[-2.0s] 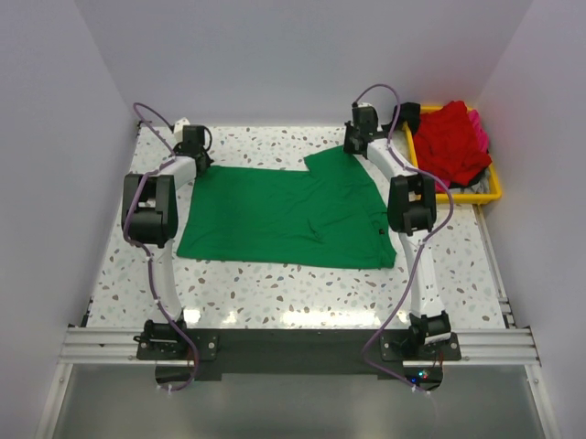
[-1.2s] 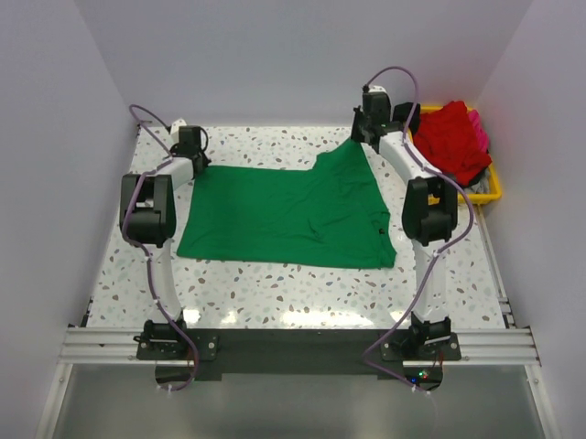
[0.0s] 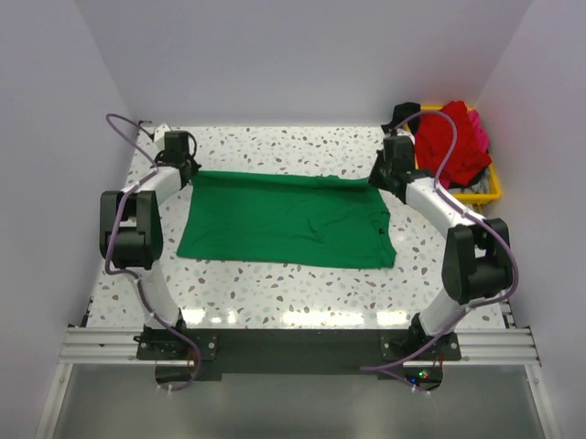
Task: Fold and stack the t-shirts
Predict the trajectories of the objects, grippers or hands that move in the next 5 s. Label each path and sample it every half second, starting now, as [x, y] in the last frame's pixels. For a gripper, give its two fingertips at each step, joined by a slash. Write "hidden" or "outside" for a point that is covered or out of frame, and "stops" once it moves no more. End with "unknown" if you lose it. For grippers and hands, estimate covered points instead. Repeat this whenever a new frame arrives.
green t-shirt: [287, 219] [287, 228] stops
robot's left gripper: [189, 169]/[189, 169] [187, 196]/[188, 196] [185, 197]/[186, 196] [184, 201]/[185, 200] [182, 203]/[183, 201] [181, 210]/[186, 204] [196, 204]/[202, 198] [224, 202]/[231, 198] [242, 204]/[250, 200] [254, 204]/[262, 201] [263, 203]/[271, 201]
robot's right gripper: [372, 178]/[372, 178] [373, 202]/[373, 202] [374, 202]/[374, 202] [375, 211]/[375, 211] [376, 217]/[376, 217] [375, 225]/[375, 225] [372, 234]/[379, 237] [340, 211]/[352, 213] [332, 208]/[345, 210] [329, 211]/[333, 212] [328, 219]/[329, 219]

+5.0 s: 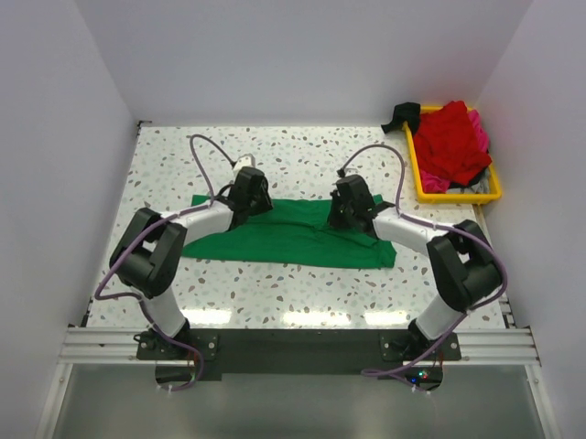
robot's left gripper: [263, 203]/[271, 201] [266, 205]/[274, 203] [265, 215]/[273, 213] [262, 222]/[269, 220] [254, 222]/[262, 220] [229, 216]/[237, 213] [230, 214]/[238, 211] [232, 212]/[240, 209] [241, 214]/[249, 211] stops
robot's right gripper: [328, 220]/[329, 220] [326, 236]/[327, 236] [326, 236]/[328, 236] [326, 236]/[329, 236] [327, 231]/[333, 231] [337, 215]/[348, 215] [344, 222]/[351, 222] [334, 244]/[341, 244] [332, 241]/[341, 240] [323, 237]/[332, 236] [323, 243]/[331, 242]

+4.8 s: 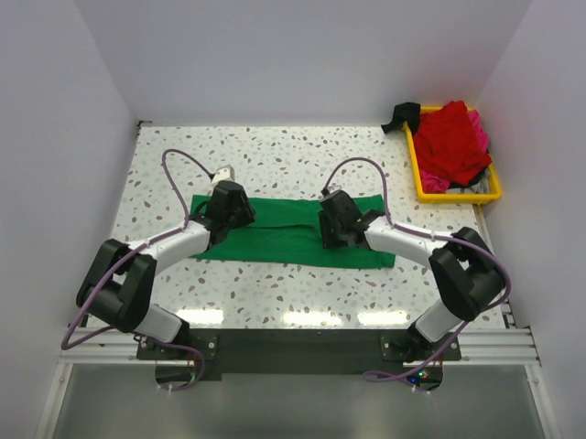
robot's left gripper: [245, 214]/[254, 211] [245, 215]/[254, 212] [246, 214]/[254, 212] [246, 214]/[254, 212] [262, 223]/[271, 222] [263, 226]/[271, 225] [265, 238]/[270, 237] [272, 248]/[276, 247] [300, 238]/[307, 237] [270, 244]/[279, 244] [272, 265]/[277, 266]
robot's right gripper: [323, 242]/[332, 241] [324, 243]/[329, 242] [319, 236]/[321, 236] [313, 237]/[323, 235] [326, 237]/[338, 237] [331, 247]/[342, 247] [344, 236]/[355, 238] [336, 212]/[346, 214] [310, 171]/[322, 171] [306, 170]/[323, 170] [311, 182]/[321, 182]

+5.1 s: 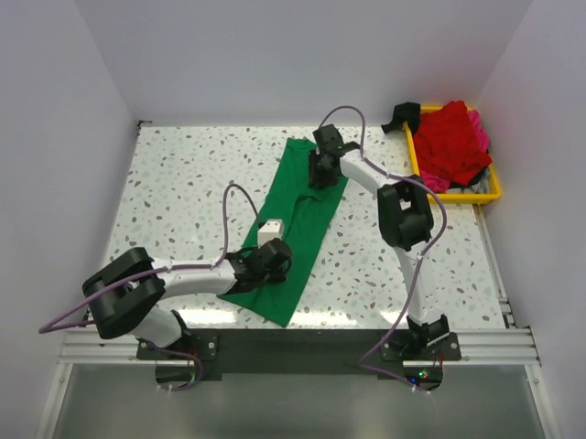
green t-shirt: [288, 231] [305, 228] [305, 228] [305, 228] [305, 228] [305, 228] [305, 229] [302, 234] [303, 224] [303, 209] [304, 202]
robot's left gripper: [279, 269]/[284, 270] [310, 269]/[317, 270] [291, 252]/[300, 252] [260, 280]/[271, 279] [261, 291]/[272, 291] [264, 298]/[269, 298] [265, 305]/[265, 305] [261, 313]/[262, 313] [272, 294]/[272, 294] [281, 244]/[282, 244] [281, 208]/[281, 208]
robot's right gripper: [311, 184]/[321, 185] [306, 172]/[317, 171] [309, 164]/[327, 162] [321, 236]/[334, 235] [331, 284]/[343, 283] [331, 311]/[343, 311] [335, 315]/[337, 315] [340, 317]/[341, 317] [330, 287]/[332, 287] [329, 233]/[330, 233] [335, 210]/[336, 211]

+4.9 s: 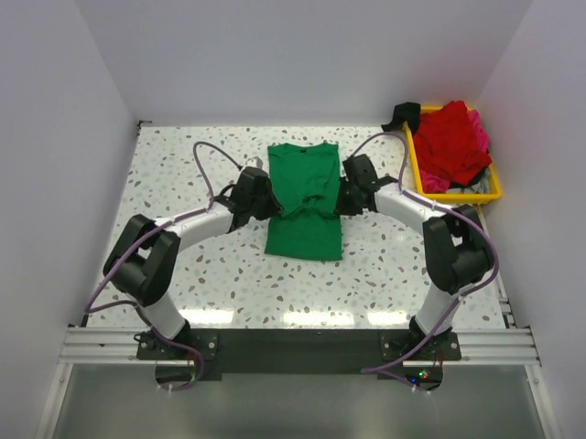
green t-shirt: [304, 202] [304, 198] [304, 198] [304, 198] [304, 198] [304, 198] [304, 198] [304, 198] [304, 198] [300, 205] [295, 216]
robot's left gripper: [281, 208]/[281, 208] [276, 201]/[276, 201] [267, 196]/[277, 192] [279, 189]/[281, 189] [293, 193]/[294, 193] [280, 191]/[281, 191] [284, 173]/[287, 172] [299, 185]/[302, 184] [299, 194]/[302, 193] [296, 195]/[299, 194] [287, 208]/[290, 208]
robot's right gripper: [335, 212]/[336, 212] [335, 197]/[336, 197] [337, 191]/[346, 194] [321, 190]/[327, 192] [309, 195]/[314, 195] [307, 192]/[312, 193] [308, 192]/[313, 193] [316, 181]/[322, 182] [319, 187]/[325, 188] [319, 194]/[325, 195] [312, 205]/[317, 206]

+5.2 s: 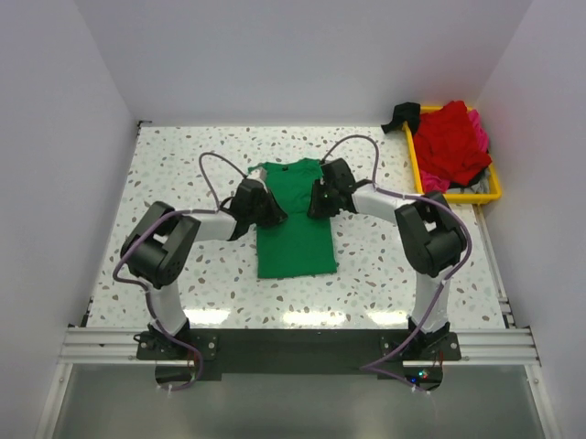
robot's left gripper: [283, 216]/[285, 215] [267, 222]/[270, 221] [257, 220]/[260, 219] [254, 221]/[258, 220] [243, 220]/[253, 217] [246, 267]/[256, 265] [252, 280]/[261, 278] [252, 279]/[260, 277] [253, 279]/[259, 277] stops
robot's right gripper: [310, 214]/[315, 214] [309, 219]/[314, 220] [314, 220]/[321, 221] [322, 220]/[328, 221] [328, 224]/[337, 226] [326, 279]/[335, 280] [326, 281]/[334, 282] [326, 277]/[334, 279] [326, 279]/[334, 281] [326, 278]/[332, 279] [328, 276]/[329, 276]

